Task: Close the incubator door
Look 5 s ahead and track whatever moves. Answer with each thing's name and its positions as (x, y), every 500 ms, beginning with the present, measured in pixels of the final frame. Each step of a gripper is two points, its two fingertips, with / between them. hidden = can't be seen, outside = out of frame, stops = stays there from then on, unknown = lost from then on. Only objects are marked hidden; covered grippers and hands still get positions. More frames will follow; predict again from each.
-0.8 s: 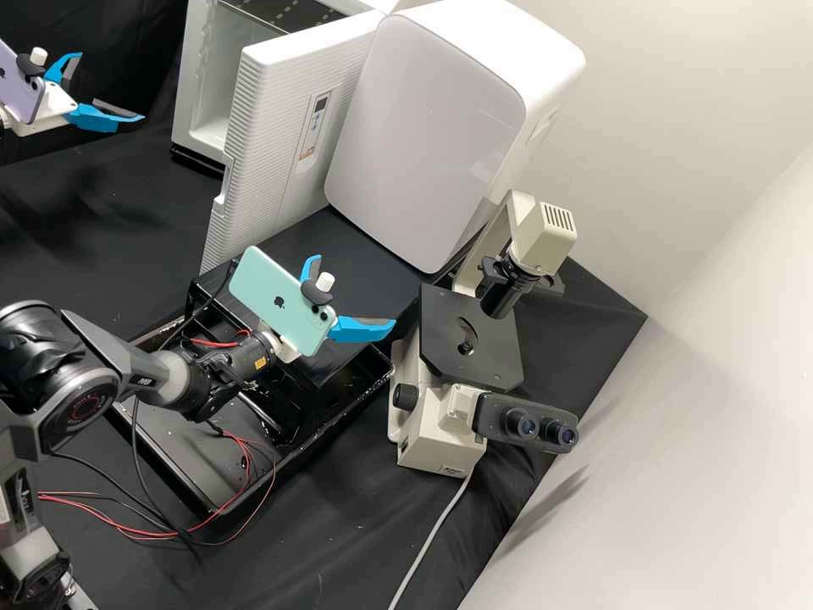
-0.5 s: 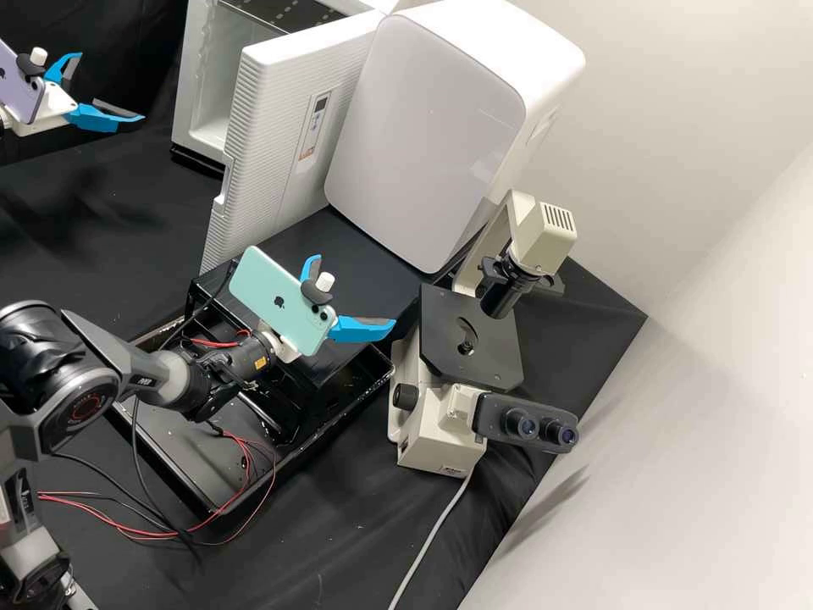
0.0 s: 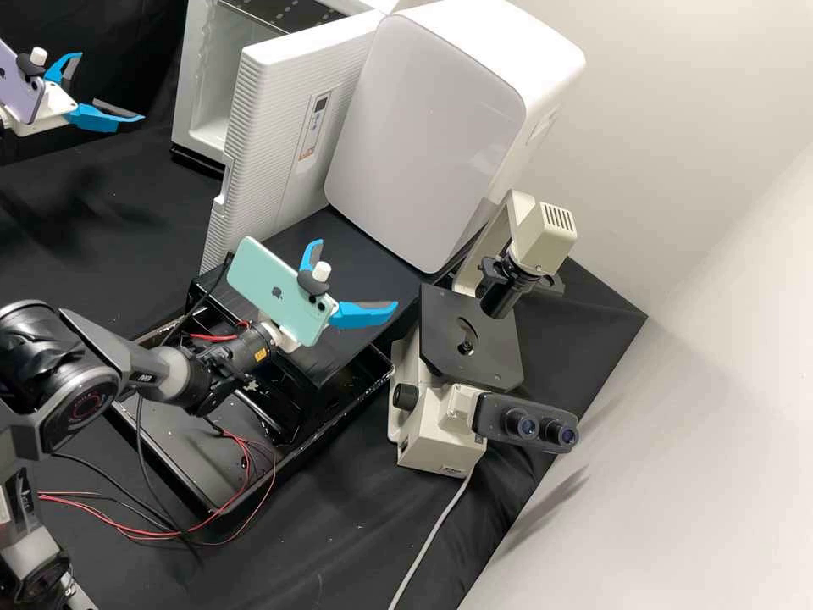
white ribbed incubator door: (287, 137) (287, 137) (287, 137) (283, 133) (272, 124) (262, 114) (258, 106) (259, 100) (261, 97) (264, 93) (266, 91)
robot's right gripper: (382, 289)/(347, 258) (401, 215)/(362, 188) (397, 161)/(355, 138) (370, 114)/(325, 97) (341, 89)/(295, 74) (299, 44)/(249, 32) (293, 40)/(242, 28) (295, 39)/(245, 26) (276, 14)/(226, 3) (297, 23)/(250, 13) (320, 43)/(276, 32)

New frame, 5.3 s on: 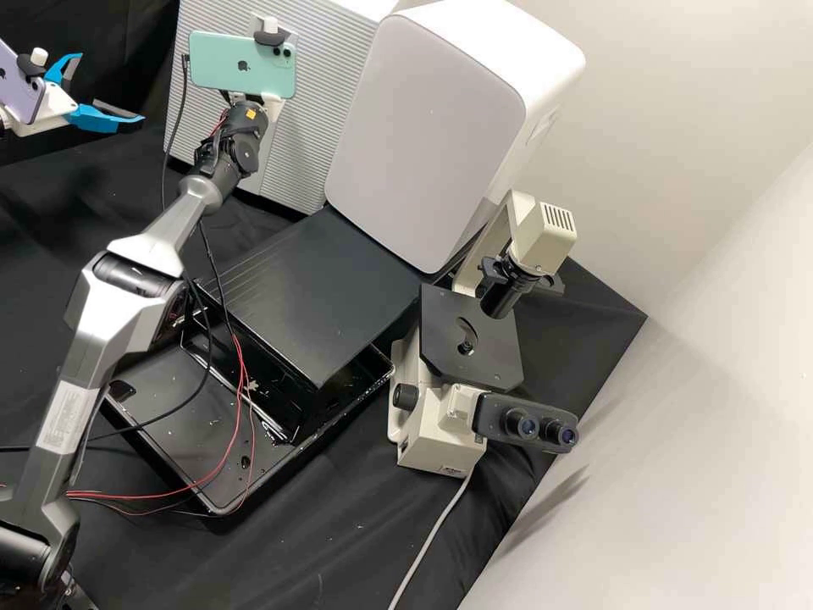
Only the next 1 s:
robot's right gripper: (313, 55)/(269, 44) (285, 42)/(236, 30) (331, 135)/(227, 96)

